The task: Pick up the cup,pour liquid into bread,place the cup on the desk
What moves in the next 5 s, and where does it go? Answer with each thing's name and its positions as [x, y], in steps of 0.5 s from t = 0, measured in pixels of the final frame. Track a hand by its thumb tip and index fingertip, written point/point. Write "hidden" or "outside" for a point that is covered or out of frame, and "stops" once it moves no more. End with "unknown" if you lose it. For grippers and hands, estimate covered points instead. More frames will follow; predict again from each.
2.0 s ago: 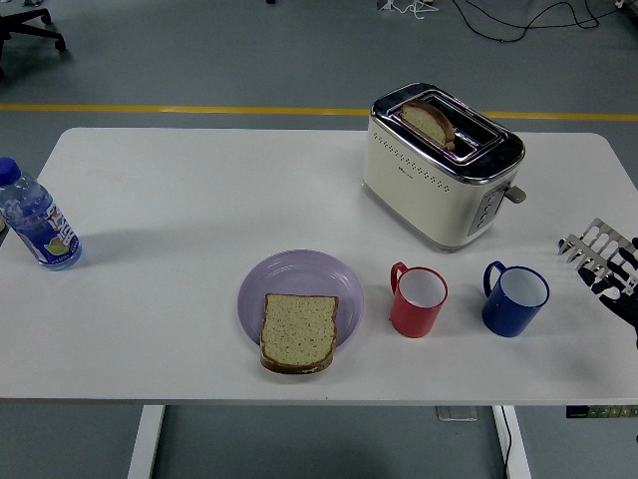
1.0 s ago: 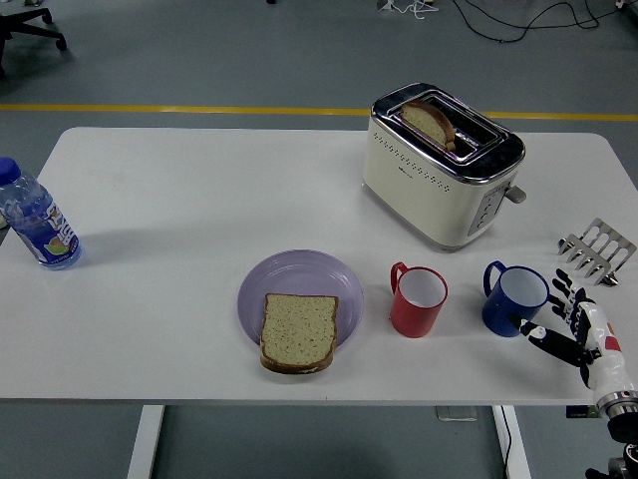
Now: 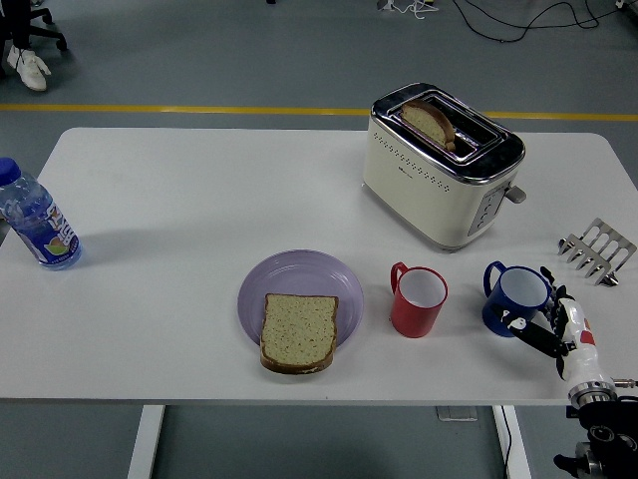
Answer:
blue mug: [515, 300] [515, 300] [515, 300] [517, 300] [520, 298] [523, 297] [535, 296] [552, 271] [558, 244] [553, 226] [542, 213]
robot hand: [491, 306]/[541, 267] [486, 302]/[536, 265] [485, 300]/[536, 264] [488, 298]/[539, 264] [494, 295]/[544, 265] [497, 294]/[543, 269] [511, 290]/[560, 273] [525, 265]/[579, 250] [529, 240]/[590, 222] [523, 223]/[586, 201] [511, 208]/[574, 187]

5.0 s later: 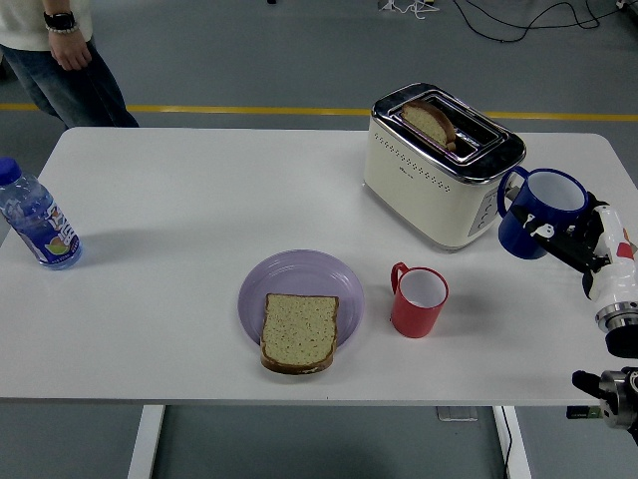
blue mug: [542, 213] [511, 203] [454, 199] [412, 196] [374, 199] [340, 207] [333, 215] [330, 219] [329, 222] [331, 219] [333, 215]
robot hand: [511, 208]/[574, 187] [480, 201]/[540, 175] [423, 200]/[476, 166] [382, 202]/[430, 161] [345, 212]/[388, 162] [314, 231]/[345, 170] [316, 246]/[326, 184] [322, 253]/[311, 194] [331, 253]/[305, 200] [335, 249]/[308, 198] [326, 247]/[312, 188]

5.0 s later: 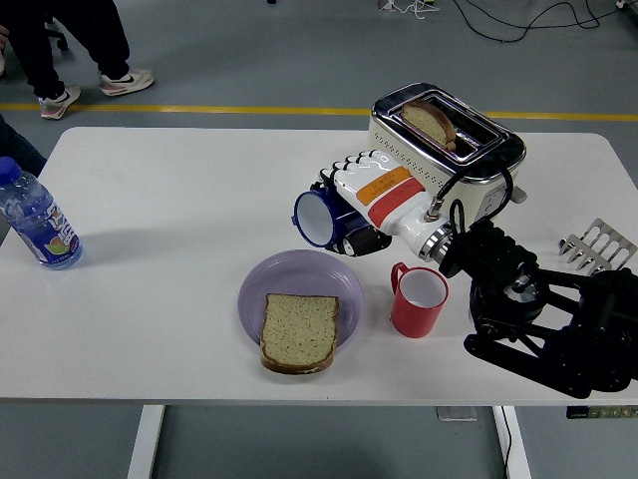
blue mug: [333, 215] [362, 204] [413, 183] [480, 177] [541, 203] [551, 239] [536, 269] [527, 287] [521, 294] [516, 295] [517, 298]
robot hand: [326, 247]/[312, 188] [341, 234]/[358, 168] [387, 199]/[429, 141] [451, 185]/[507, 141] [508, 207]/[572, 176] [519, 242]/[581, 216] [504, 272]/[561, 248] [498, 289]/[551, 265] [493, 296]/[544, 271] [490, 297]/[539, 272] [490, 300]/[538, 272]

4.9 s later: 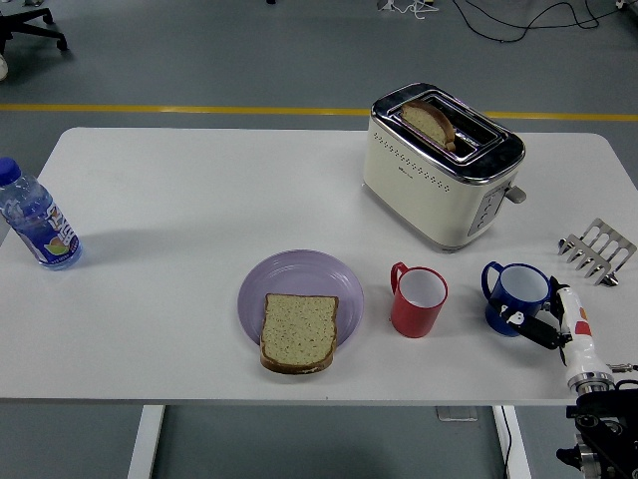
robot hand: [489, 300]/[538, 274] [494, 300]/[534, 264] [494, 300]/[542, 256] [493, 300]/[544, 250] [503, 279]/[559, 223] [563, 228]/[621, 192] outside outside [636, 277]/[619, 222] [629, 289]/[607, 237] [628, 296]/[603, 246]

